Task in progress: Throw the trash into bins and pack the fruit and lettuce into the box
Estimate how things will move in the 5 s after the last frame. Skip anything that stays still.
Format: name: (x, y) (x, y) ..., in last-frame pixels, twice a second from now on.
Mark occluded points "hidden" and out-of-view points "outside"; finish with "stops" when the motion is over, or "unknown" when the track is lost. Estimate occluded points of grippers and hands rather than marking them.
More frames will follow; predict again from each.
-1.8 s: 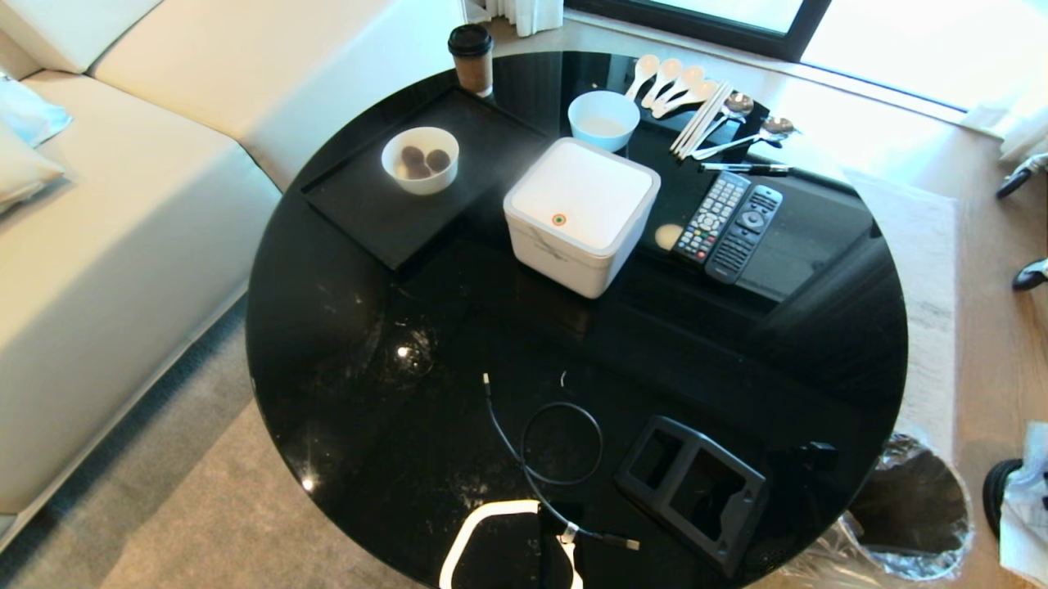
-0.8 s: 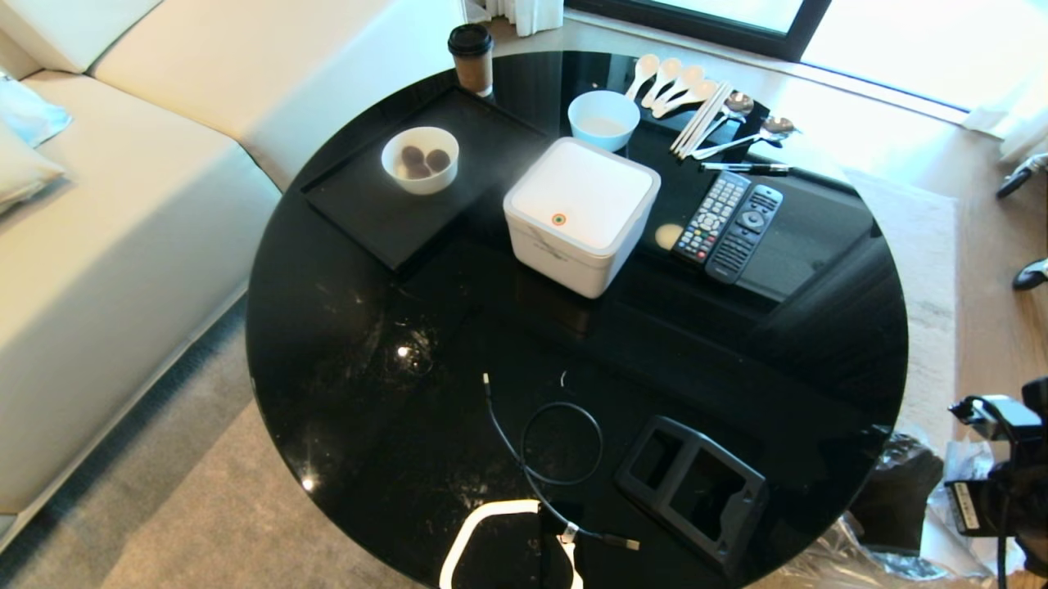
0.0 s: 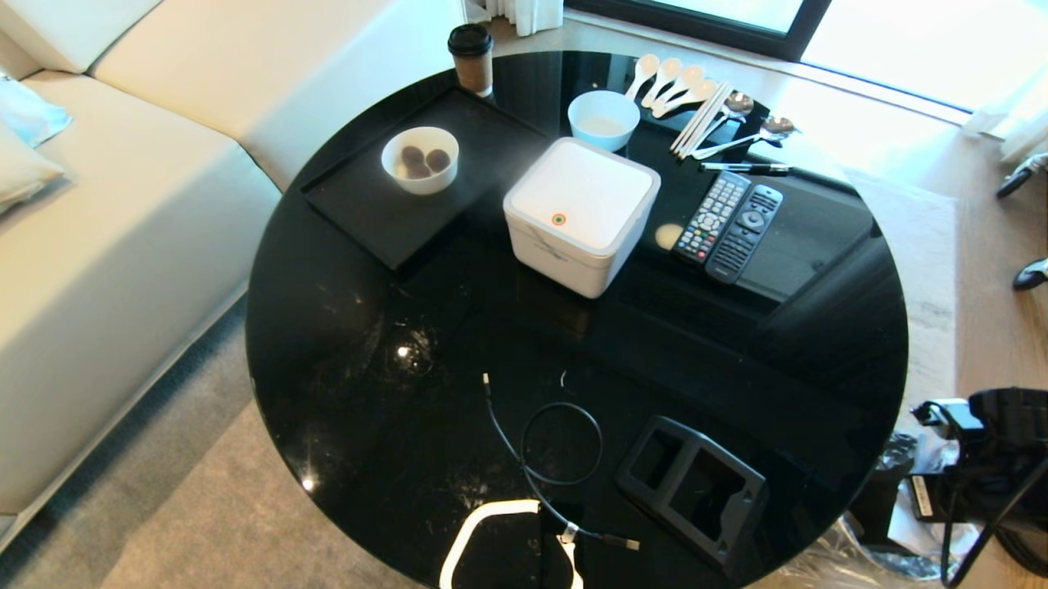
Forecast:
crumpled white paper: (923, 504) (904, 500) (890, 503) (878, 507) stops
robot's right gripper: (936, 489) (920, 487) (916, 486) (915, 488) (923, 473) (943, 476) (987, 483) (1031, 457) outside (936, 384) (828, 417)

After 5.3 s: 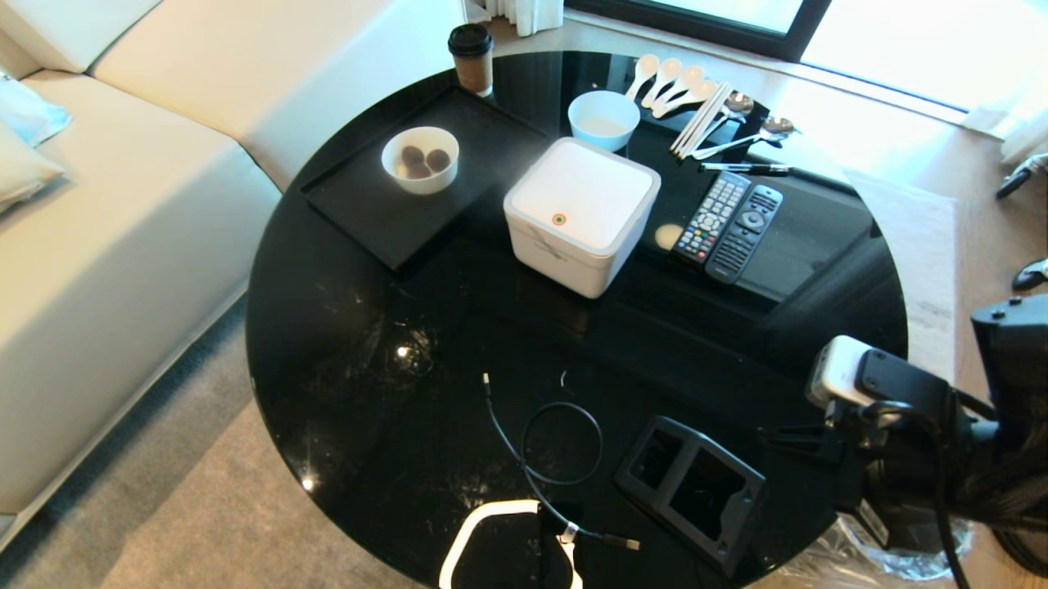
black plastic frame: (691, 492) (691, 492) (691, 492) (691, 492) (691, 492) (691, 492) (689, 492) (699, 485) (713, 466) (761, 395) (851, 363)
robot's right gripper: (786, 434) (765, 444) (743, 436) (743, 458) (717, 443) (708, 442) (709, 443) (716, 438) (726, 426) (786, 360) (895, 327)

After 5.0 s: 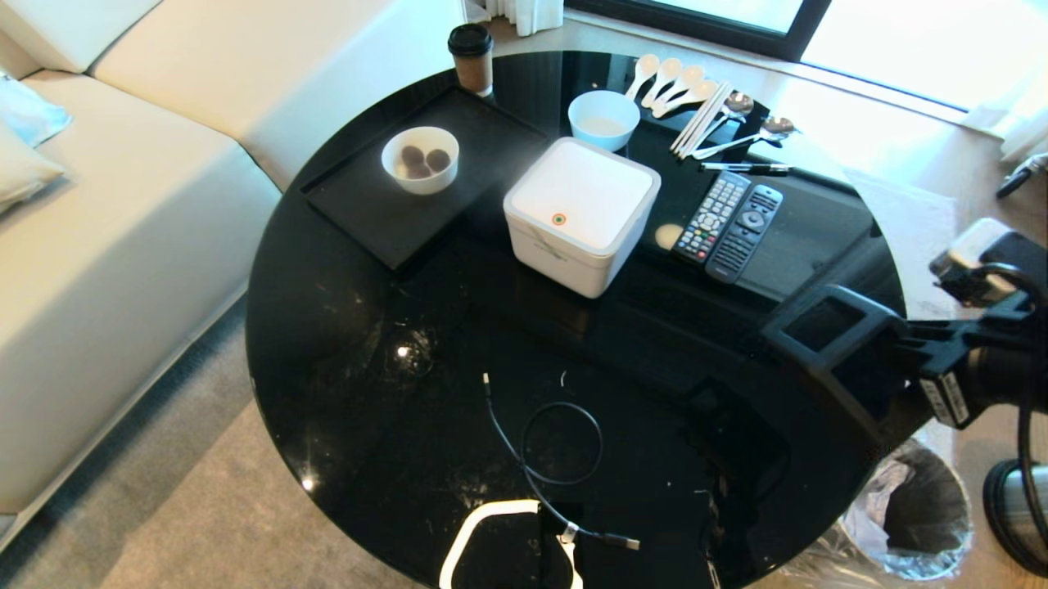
black plastic frame: (851, 363) (922, 388) (979, 440) (1012, 508) (1032, 558) (1035, 577) stops
robot's right gripper: (895, 327) (988, 343) outside outside outside outside outside stops

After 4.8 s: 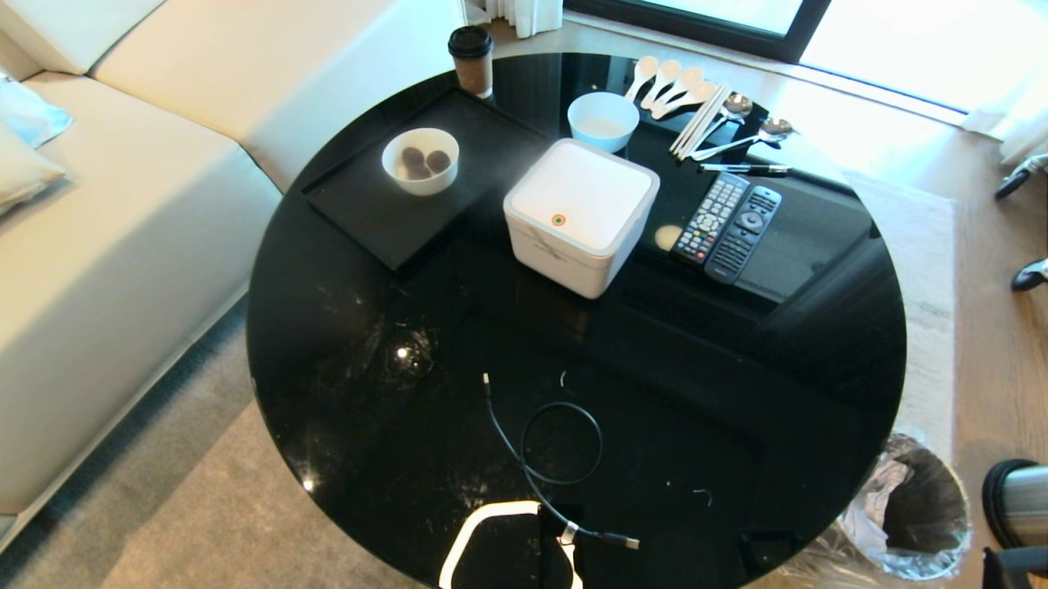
crumpled white paper: (873, 509) (873, 509) (873, 509) (851, 459) (839, 429) (840, 429) (840, 429) (831, 431) (817, 434) (802, 438) (751, 440)

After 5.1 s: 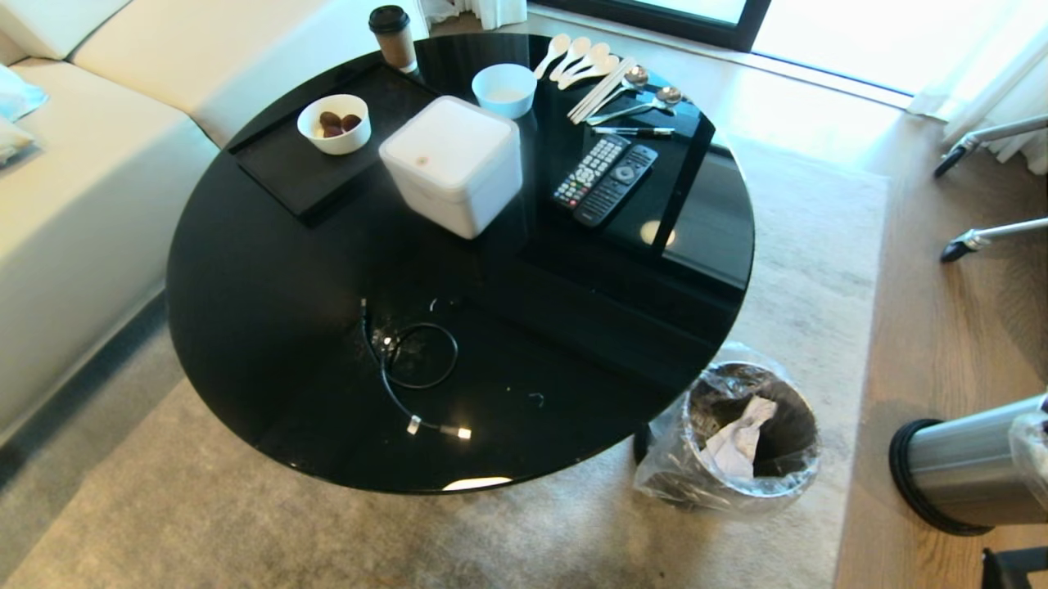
crumpled white paper: (735, 440) (714, 441) (693, 443) (644, 441) (536, 432) (434, 448) (414, 453) (411, 489) (406, 538) (386, 579) hidden

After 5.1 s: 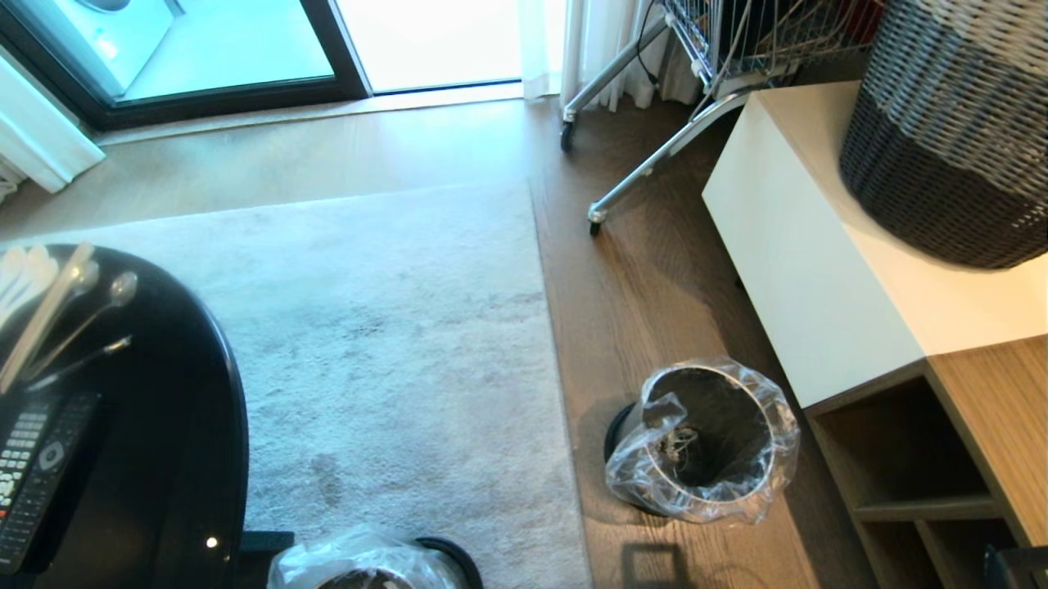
black plastic frame: (1038, 582) (1032, 584) (1038, 582) (1037, 582) (1037, 582) (1037, 582) (1038, 577) (1022, 549) (954, 522) (873, 495) (792, 468)
robot's right gripper: outside outside outside outside outside outside outside outside (1002, 561) (892, 515) (819, 454)

